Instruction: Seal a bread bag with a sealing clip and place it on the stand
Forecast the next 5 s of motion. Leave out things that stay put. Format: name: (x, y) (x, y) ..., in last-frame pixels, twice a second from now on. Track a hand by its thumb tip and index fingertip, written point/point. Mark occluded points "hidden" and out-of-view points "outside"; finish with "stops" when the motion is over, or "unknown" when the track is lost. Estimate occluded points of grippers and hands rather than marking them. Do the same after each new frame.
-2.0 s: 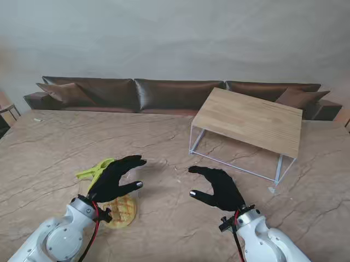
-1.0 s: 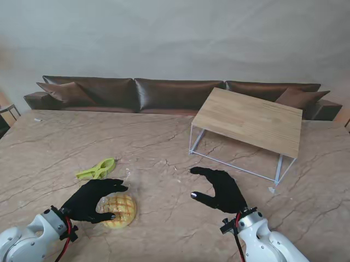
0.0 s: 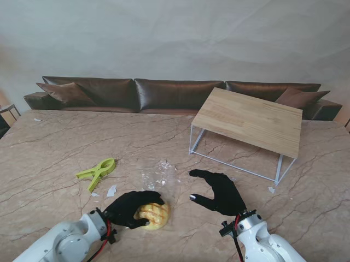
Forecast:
bread in clear plastic bag: (155, 200) (172, 196) (174, 196) (174, 196) (175, 195) (179, 191) (179, 185) (179, 186) (181, 187) (181, 188) (183, 191)
left hand: (148, 223)/(164, 203) (169, 217)/(179, 193) (163, 205)/(170, 178) (155, 199)/(161, 172) (151, 195)/(155, 171) (151, 186)/(150, 163) (162, 175)/(160, 158) (170, 170)/(172, 164) (175, 169)/(178, 165) (172, 170)/(178, 165) (162, 162)/(170, 156)
right hand: (190, 197)/(189, 173) (197, 196)/(198, 178) (192, 189)/(199, 179) (188, 184)/(196, 182) (184, 181)/(190, 176) (188, 175)/(188, 169) (189, 172)/(189, 166) (189, 173)/(190, 166) (190, 175)/(189, 161) (192, 171)/(190, 164) (196, 174)/(194, 173)

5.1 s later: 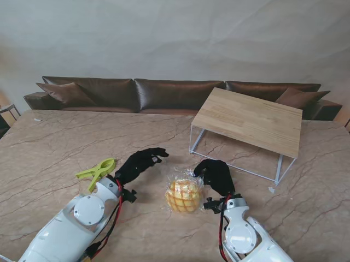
left hand: (161, 160)/(168, 155) (174, 175)/(179, 162) (172, 177)/(175, 170) (172, 177)/(174, 171) (164, 174)/(166, 165) (152, 169)/(155, 157) (120, 162)/(118, 151) (99, 176)/(98, 155) (99, 185)/(95, 163) (89, 184)/(95, 164) (91, 186)/(97, 166)
right hand: (196, 174)/(194, 174) (194, 176)/(190, 179) (197, 177)/(187, 168) (189, 180)/(191, 153) (184, 180)/(185, 159) (188, 178)/(188, 167) (189, 177)/(188, 171) (187, 178)/(186, 171) (186, 178)/(184, 171) stops

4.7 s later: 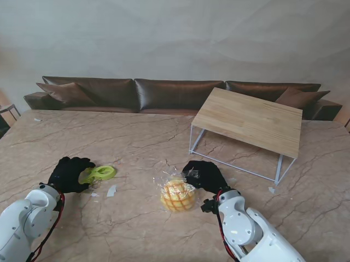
green sealing clip: (96, 174) (97, 173) (98, 172) (101, 170) (102, 167) (103, 163) (105, 161) (106, 160) (108, 159) (109, 160) (112, 165)
left hand: (89, 186)/(95, 165) (93, 185)/(98, 166) (96, 183)/(101, 165) (99, 177)/(104, 162) (102, 175)/(105, 160) (104, 172)/(106, 157) (106, 170)/(107, 155) (107, 169)/(107, 153) (108, 169)/(106, 153) (108, 170)/(105, 157) (108, 174)/(109, 160)

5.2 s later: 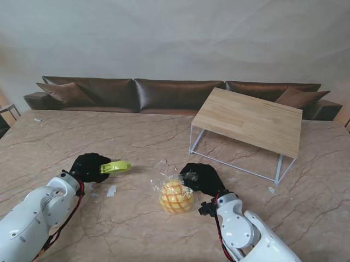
bread in clear plastic bag: (176, 193) (176, 193) (176, 194) (176, 195) (176, 197) (177, 199) (178, 200) (179, 194) (187, 169) (214, 137) (235, 121)
green sealing clip: (113, 168) (131, 160) (143, 166) (152, 173) (155, 178) (156, 180) (156, 176) (157, 169) (167, 141) (195, 105) (221, 90)
left hand: (108, 175)/(110, 161) (121, 167)/(129, 150) (131, 170)/(143, 152) (138, 175)/(152, 158) (141, 178)/(157, 162) (144, 181)/(162, 165) (147, 186)/(162, 162) (135, 174)/(136, 148) (126, 181)/(126, 157) (125, 182)/(125, 158) (123, 180)/(123, 157)
right hand: (182, 182)/(180, 175) (183, 182)/(181, 175) (182, 183)/(179, 176) (181, 183)/(178, 176) (179, 182)/(177, 176) (177, 181)/(175, 176) (177, 181)/(175, 176) (180, 177)/(178, 171) (188, 151)/(187, 145) (218, 116)/(218, 108) (243, 102)/(241, 94)

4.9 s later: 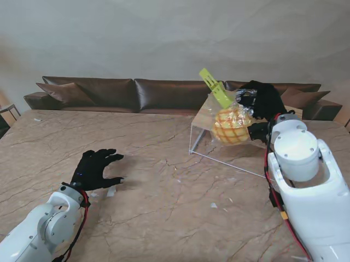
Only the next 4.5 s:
bread in clear plastic bag: (232, 121) (244, 122) (250, 123) stops
green sealing clip: (217, 89) (237, 94) (244, 95) stops
left hand: (124, 180)/(123, 157) (122, 181)/(122, 158) (122, 181)/(121, 159) (122, 181)/(121, 159) (123, 182)/(122, 159) (127, 179)/(125, 157) (135, 175)/(133, 154) (139, 176)/(139, 155) (142, 178)/(142, 157) (143, 180)/(143, 158)
right hand: (240, 101)/(238, 93) (256, 104)/(254, 97) (263, 108)/(261, 103) (264, 107)/(268, 99) (264, 101)/(278, 89) (255, 103)/(268, 83) (223, 139)/(229, 109) (203, 171)/(206, 140) (195, 187)/(197, 158) (194, 186)/(196, 158)

